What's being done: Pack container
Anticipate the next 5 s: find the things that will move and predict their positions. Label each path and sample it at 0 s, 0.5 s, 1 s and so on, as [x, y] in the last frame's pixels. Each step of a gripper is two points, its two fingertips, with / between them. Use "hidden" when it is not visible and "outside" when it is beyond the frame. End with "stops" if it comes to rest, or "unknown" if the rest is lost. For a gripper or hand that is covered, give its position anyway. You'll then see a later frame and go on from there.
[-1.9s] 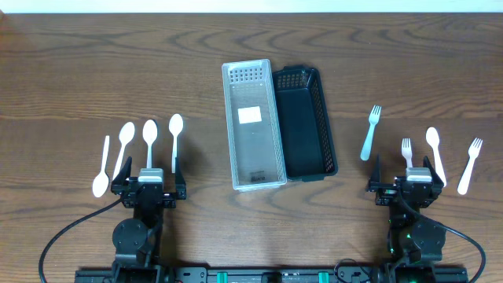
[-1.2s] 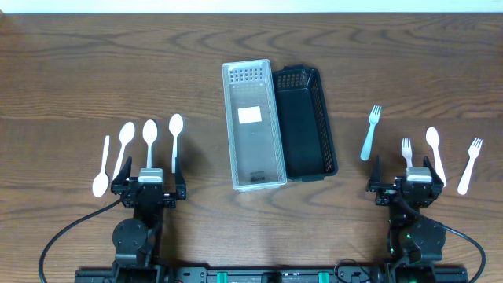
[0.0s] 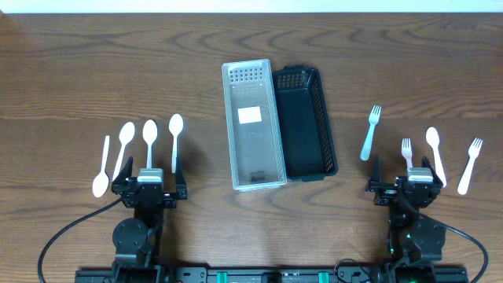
mint plastic fork: [371, 133] [371, 133] [371, 133] [371, 133] [371, 133] [371, 133] [371, 133] [371, 133] [371, 133] [371, 133] [353, 127]
robot's left gripper: [132, 158]/[176, 160] [129, 150]/[172, 148] [129, 111]/[175, 108] [133, 115]/[177, 113] stops
robot's right gripper: [378, 157]/[423, 159] [368, 155]/[406, 159] [378, 115]/[420, 124] [375, 102]/[414, 112] [335, 134]/[364, 136] [342, 129]/[374, 133] [367, 117]/[399, 124] [360, 128]/[392, 135] [363, 133]/[379, 137] [371, 134]/[371, 134] [369, 114]/[370, 114]

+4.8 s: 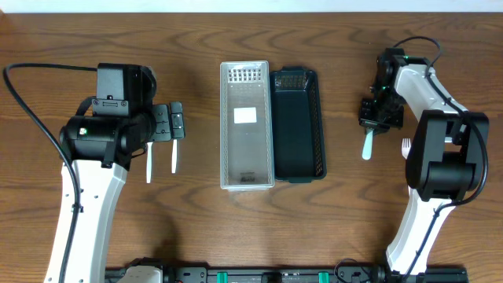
mint plastic fork: [370, 132] [328, 119] [303, 117] [298, 127] stops
white plastic fork: [409, 168] hidden hidden [409, 168] [409, 168] [409, 168] [409, 168] [408, 168] [400, 163] [373, 137] [345, 111]
robot's right gripper: [370, 133]/[371, 133] [331, 86]/[332, 86] [296, 121]/[305, 120] [347, 68]/[390, 73] [409, 127]/[447, 143] [390, 151]/[424, 163] [388, 159]/[420, 170] [392, 159]/[415, 168] [400, 162]/[408, 164] [400, 164]/[401, 164] [381, 107]/[383, 107]

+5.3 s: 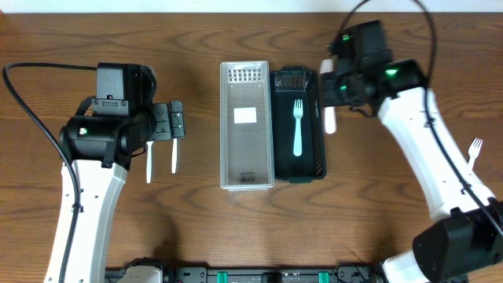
white plastic fork: [329, 96] [317, 116] [306, 135] stops
white wide-handled spoon: hidden hidden [437, 156] [437, 156] [437, 156] [434, 157] [430, 156] [423, 151] [387, 105] [327, 116] [301, 122]
robot's right gripper: [328, 91]/[329, 91] [293, 121]/[309, 120] [360, 63]/[403, 64] [424, 121]/[460, 129] [414, 142]/[447, 150] [418, 148]/[440, 153] [426, 149]/[432, 151] [425, 150]/[427, 151] [381, 98]/[383, 98] [302, 96]/[305, 96] [296, 114]/[306, 113]

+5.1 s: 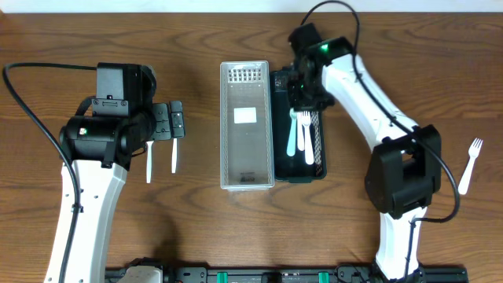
white plastic fork: [470, 166] [470, 166] [470, 166] [470, 166] [470, 166] [467, 164] [462, 162] [456, 154] [392, 110] [321, 103] [284, 138]
robot's right gripper: [299, 109]/[309, 109] [460, 72]/[472, 79] [479, 135]/[501, 155] [462, 148]/[489, 165] [453, 150]/[479, 167] [450, 152]/[474, 168] [460, 158]/[463, 161] [457, 158]/[459, 160] [419, 80]/[422, 80] [301, 99]/[303, 99] [290, 105]/[305, 103]

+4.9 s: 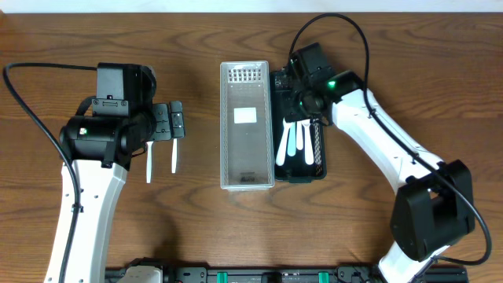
white thin-handled spoon: [175, 142] [175, 142] [175, 142] [175, 142] [175, 142] [175, 142] [170, 143] [167, 141] [167, 137] [200, 117] [238, 115]
robot's left gripper: [133, 117]/[177, 115] [140, 119]/[183, 120] [153, 130]/[189, 128] [157, 141]/[191, 137] [157, 143]/[191, 140] [154, 143]/[184, 141] [163, 144]/[170, 143] [165, 144]/[168, 144] [165, 150]/[166, 150] [197, 102]/[198, 102] [246, 121]/[247, 122]
robot's right gripper: [285, 111]/[298, 109] [356, 66]/[399, 68] [382, 82]/[424, 88] [382, 83]/[424, 88] [382, 85]/[423, 90] [381, 85]/[423, 90] [381, 85]/[423, 90] [381, 85]/[423, 90] [381, 85]/[423, 90] [395, 84]/[437, 90] [397, 84]/[440, 90]

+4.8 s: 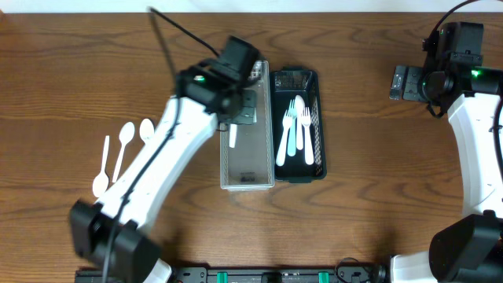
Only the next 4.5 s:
white thin-handled spoon: [236, 110] [241, 122] [246, 134] [251, 143] stops
white thin-handled spoon: [147, 149] [147, 149] [147, 149] [147, 149] [147, 149] [147, 149] [149, 148] [152, 147] [155, 147] [171, 123]
robot's left gripper: [237, 110]/[238, 110] [234, 128]/[259, 131] [116, 97]/[163, 87] [124, 136]/[161, 128] [136, 142]/[170, 137] [139, 149]/[173, 144] [146, 151]/[166, 148] [152, 150]/[160, 149] [155, 150]/[156, 150] [158, 139]/[159, 139]

